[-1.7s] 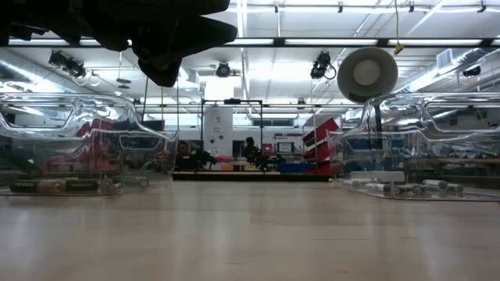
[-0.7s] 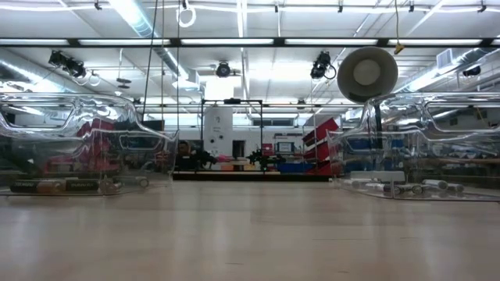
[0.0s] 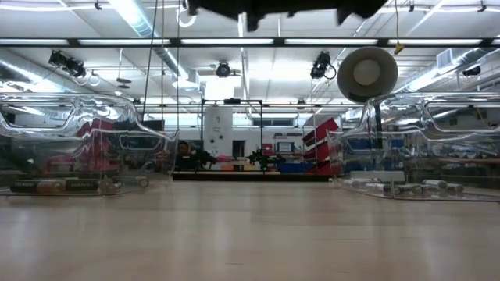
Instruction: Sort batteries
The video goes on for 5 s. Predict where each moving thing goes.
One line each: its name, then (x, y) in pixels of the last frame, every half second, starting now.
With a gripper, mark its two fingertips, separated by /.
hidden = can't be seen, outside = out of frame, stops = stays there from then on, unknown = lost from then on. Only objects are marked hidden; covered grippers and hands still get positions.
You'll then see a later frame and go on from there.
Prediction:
copper and black battery: hidden hidden (141, 133) (152, 182) stops
robot's left gripper: outside outside outside outside outside outside outside outside outside outside (235, 17)/(234, 11)
robot's right gripper: outside (134, 74)/(136, 75) (134, 66)/(142, 72) outside outside outside outside outside outside outside (389, 79)/(389, 79)

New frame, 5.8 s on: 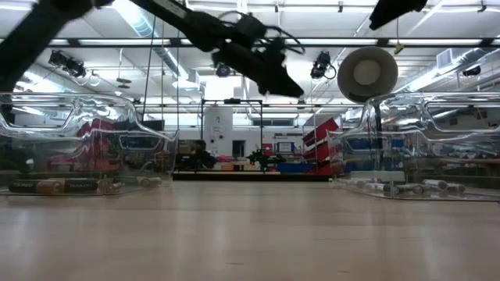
robot's left gripper: (299, 92)/(301, 90) (295, 125)/(297, 124) (308, 133)/(308, 133) (316, 109)/(316, 109) (286, 74)/(286, 74) (263, 58)/(263, 58) (228, 28)/(228, 28) (227, 27)/(227, 27) (227, 28)/(227, 28) (227, 30)/(227, 30) (229, 49)/(229, 49)
robot's right gripper: (372, 11)/(372, 18) (370, 10)/(370, 15) (371, 10)/(373, 14) (365, 15)/(369, 19) (336, 25)/(337, 26) (302, 54)/(302, 54) (288, 103)/(288, 103) (291, 151)/(291, 151) (311, 156)/(311, 156) (315, 163)/(315, 163) (286, 111)/(286, 111)

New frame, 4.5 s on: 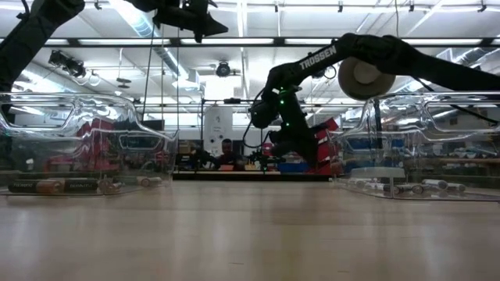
white desk lamp: (367, 73) (367, 75) (367, 75) (367, 75) (367, 75) (367, 75) (371, 74) (384, 74) (393, 77) (396, 79) (399, 80)
silver battery: (434, 185) (434, 185) (434, 185) (434, 185) (434, 185) (434, 185) (434, 185) (434, 185) (434, 185) (440, 185) (451, 186)
robot's left gripper: (227, 29)/(227, 29) (229, 48)/(229, 48) (232, 53)/(232, 53) (232, 53)/(232, 53) (233, 53)/(233, 53) (234, 51)/(234, 51) (234, 51)/(234, 51) (233, 52)/(233, 52) (233, 53)/(233, 53) (233, 56)/(233, 56) (262, 70)/(262, 70)
robot's right gripper: (317, 163)/(317, 163) (287, 118)/(287, 118) (331, 21)/(331, 21) (404, 38)/(404, 38) (440, 93)/(440, 93) (402, 110)/(402, 110) (396, 115)/(396, 115) (393, 130)/(400, 129) (398, 161)/(411, 158) (397, 152)/(407, 152) (379, 105)/(385, 109)

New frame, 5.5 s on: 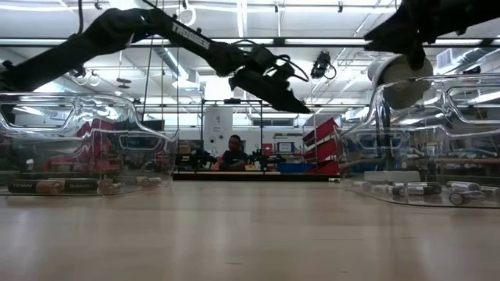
robot's left gripper: (307, 110)/(307, 110) (302, 85)/(302, 85) (250, 27)/(250, 27) (216, 8)/(216, 8) (213, 7)/(213, 7) (213, 8)/(213, 8) (213, 10)/(213, 10) (214, 9)/(214, 9) (215, 13)/(215, 13) (219, 20)/(219, 20) (219, 19)/(219, 19)
robot's right gripper: (364, 31)/(365, 39) (345, 12)/(346, 14) (298, 14)/(298, 14) (294, 77)/(294, 77) (273, 128)/(274, 128) (293, 141)/(294, 141) (297, 142)/(297, 142) (300, 152)/(301, 152) (314, 155)/(315, 155) (330, 160)/(330, 160) (340, 169)/(341, 169)

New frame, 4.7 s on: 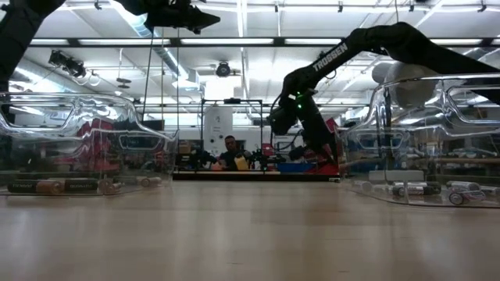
robot's right gripper: (340, 165)/(340, 164) (337, 171)/(338, 170) (338, 171)/(339, 171) (342, 180)/(342, 180) (337, 165)/(338, 165) (339, 168)/(339, 168) (342, 178)/(342, 178) (343, 172)/(344, 172) (349, 179)/(350, 179) (353, 172)/(353, 172) (337, 177)/(337, 177)

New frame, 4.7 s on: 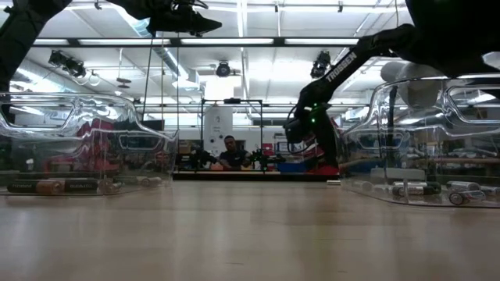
silver battery: hidden (316, 180) (316, 180) (316, 180) (316, 180) (293, 180) (303, 180) (316, 181) (329, 181) stops
robot's right gripper: (352, 176)/(352, 176) (334, 165)/(334, 164) (315, 171)/(315, 171) (318, 175)/(318, 175) (315, 176)/(315, 176) (318, 177)/(318, 177) (285, 165)/(285, 165) (270, 161)/(270, 161) (260, 156)/(260, 156) (303, 133)/(304, 133) (324, 147)/(322, 146)

